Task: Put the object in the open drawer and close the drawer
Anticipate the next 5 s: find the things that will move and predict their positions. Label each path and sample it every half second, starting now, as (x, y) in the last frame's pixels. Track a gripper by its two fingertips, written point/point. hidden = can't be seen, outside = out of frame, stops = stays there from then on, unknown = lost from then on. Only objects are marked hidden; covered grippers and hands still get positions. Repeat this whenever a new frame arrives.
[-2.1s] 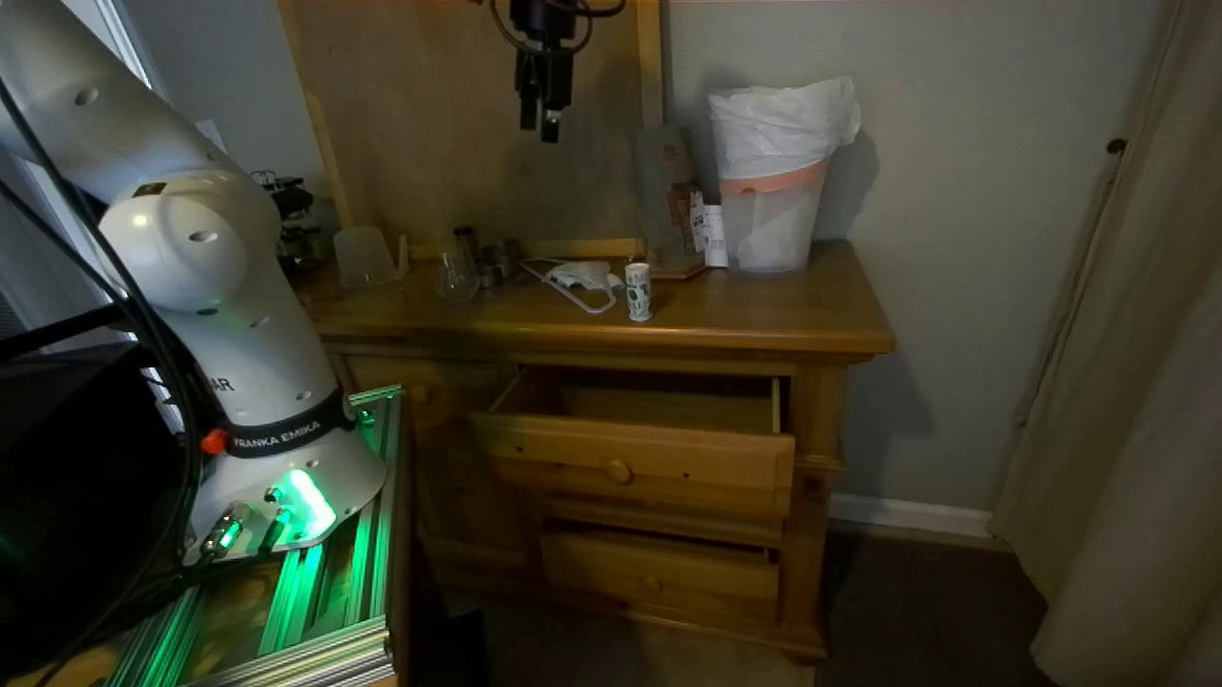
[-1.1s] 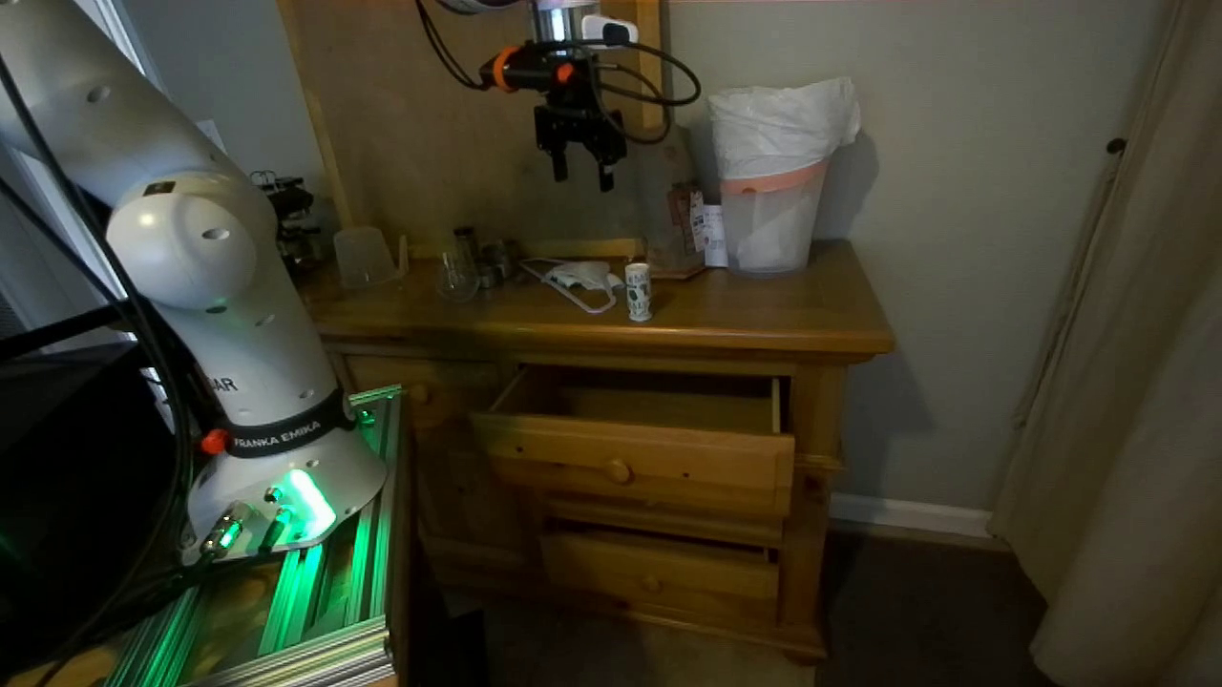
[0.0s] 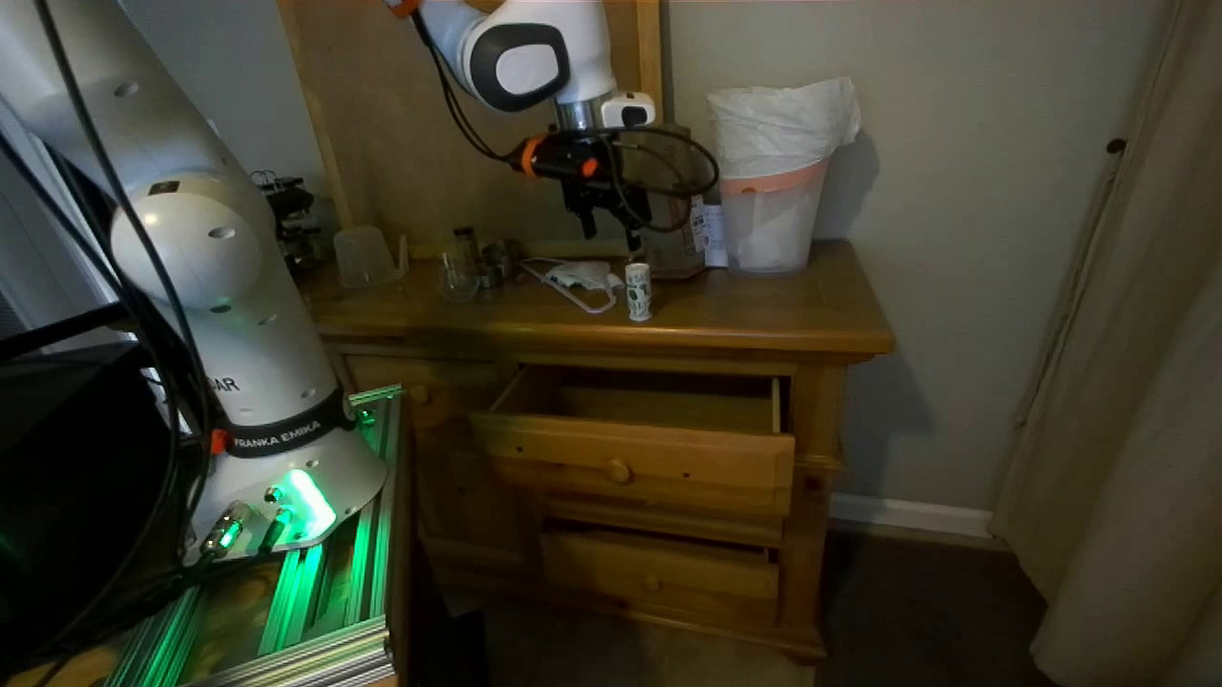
small white patterned can: (638, 292) (638, 292) (638, 292) (638, 292) (638, 290) (635, 292) (633, 293) (635, 293) (645, 263) (628, 249) (596, 273)
gripper: (635, 248)/(595, 238) (646, 271)/(605, 260) (649, 270)/(619, 262) (649, 270)/(627, 264) (643, 267)/(636, 265) (654, 271)/(626, 262) (655, 284)/(615, 270) (646, 289)/(625, 281) (658, 257)/(637, 252) (643, 238)/(622, 231) (606, 275)/(587, 262)

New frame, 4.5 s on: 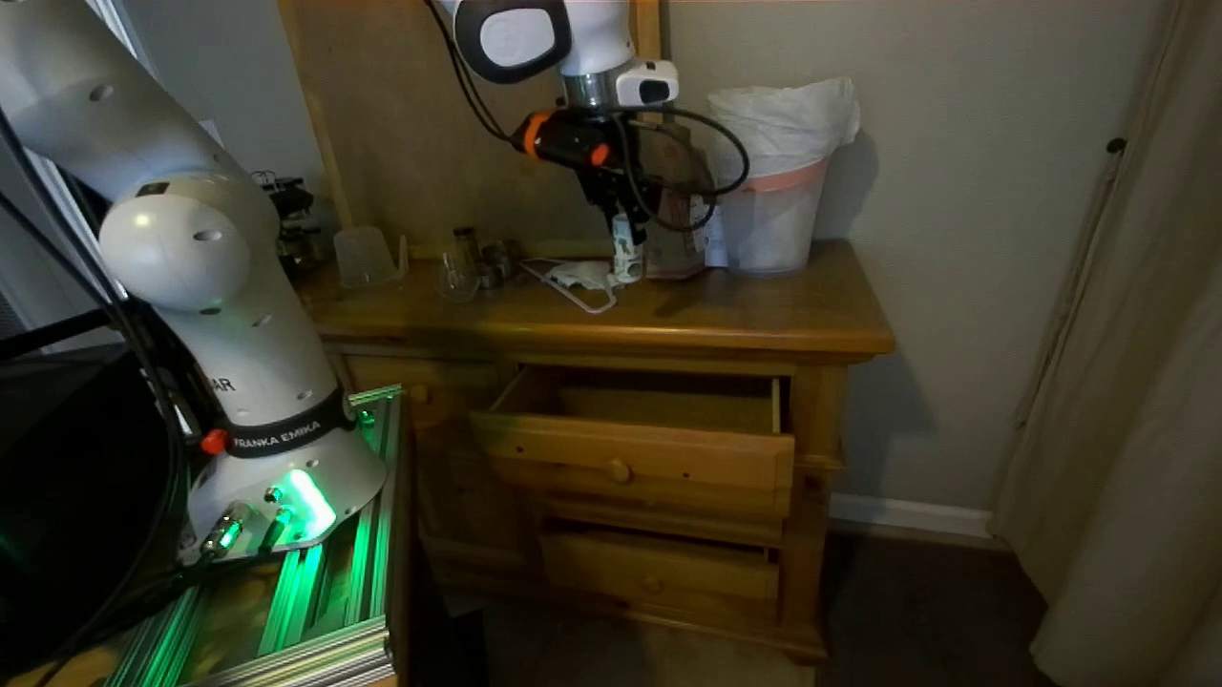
small white patterned can: (626, 248) (594, 275) (597, 305) (603, 336) (610, 364) (622, 385) (628, 416) hidden hidden hidden hidden
gripper: (639, 243)/(618, 235) (606, 275)/(587, 262) (603, 299)/(585, 284) (609, 342)/(586, 330) (625, 367)/(600, 360) (637, 383)/(612, 378) (641, 409)/(617, 403) (646, 424)/(622, 419) (648, 432)/(624, 427) (660, 432)/(616, 421) (671, 409)/(621, 402)

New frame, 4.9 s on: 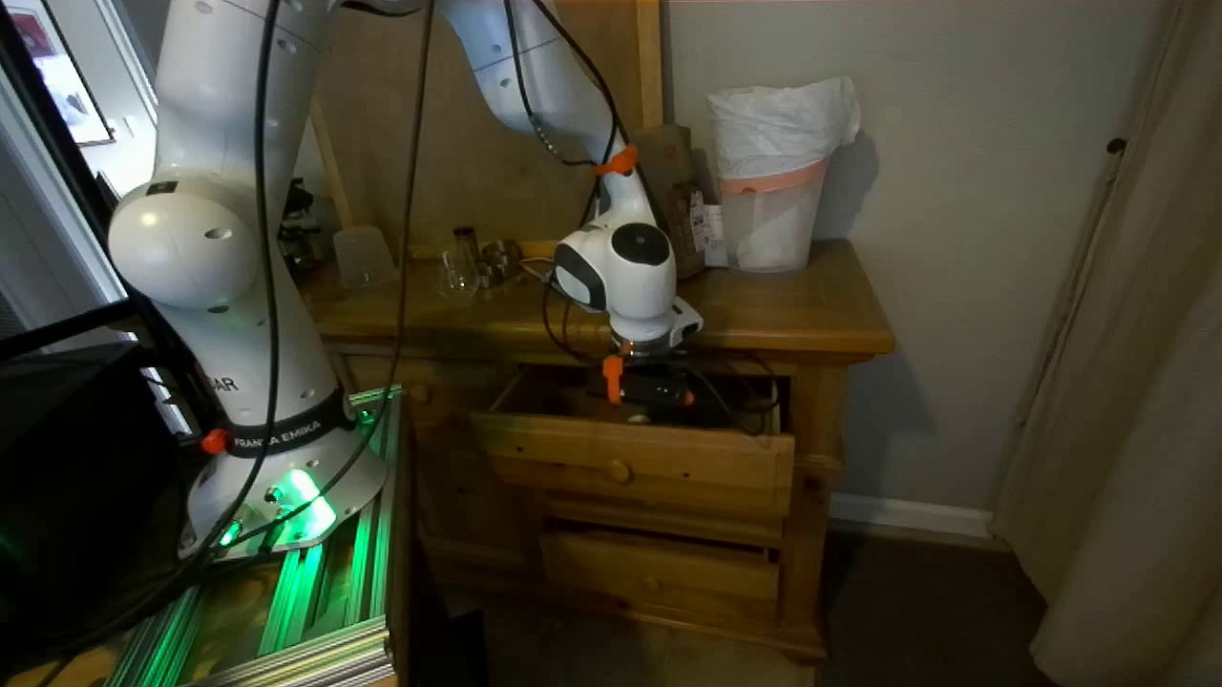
wooden drawer with round knob: (638, 427) (638, 427) (638, 427) (638, 427) (638, 427) (638, 427) (640, 424) (645, 415) (649, 408) stops
gripper: (669, 413)/(619, 406) (682, 403)/(627, 397) (675, 429)/(638, 410) (655, 417)/(648, 408) (667, 431)/(667, 431) (670, 450)/(670, 450) (673, 447)/(673, 447) (675, 418)/(675, 418) (671, 402)/(671, 401) (674, 402)/(674, 401) (693, 421)/(685, 395)

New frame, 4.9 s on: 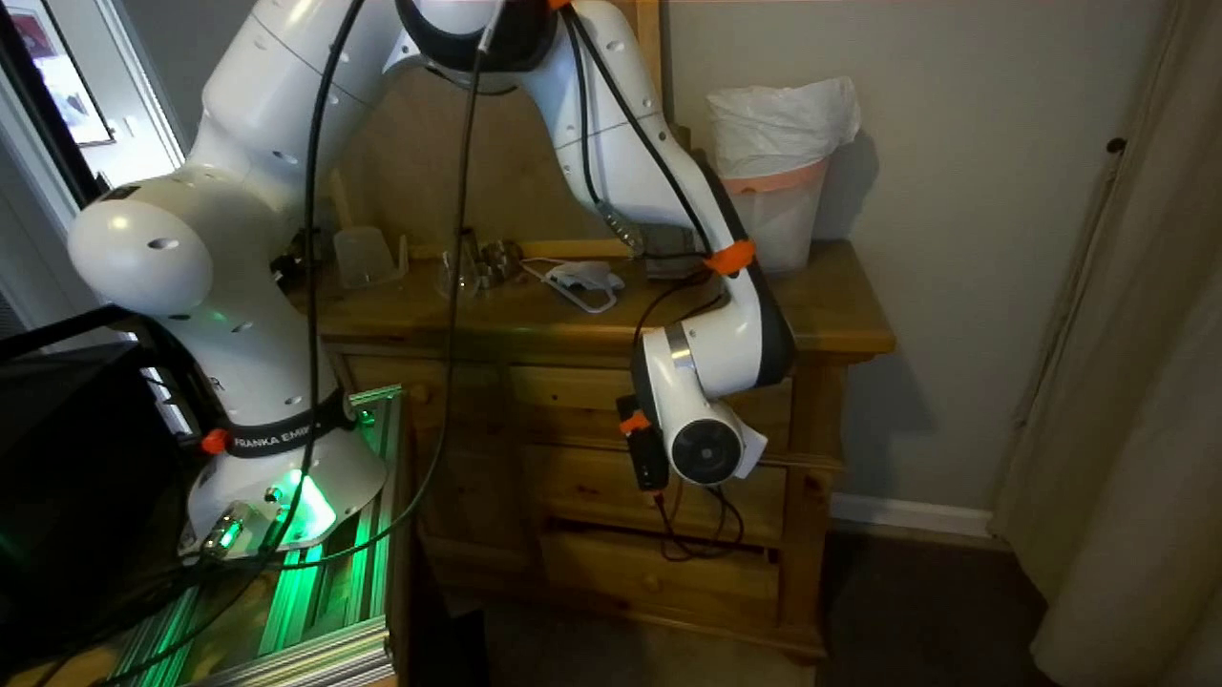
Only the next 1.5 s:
gripper: (692, 418)/(686, 397) (679, 418)/(653, 370) (669, 351)/(623, 313) (647, 262)/(586, 248)

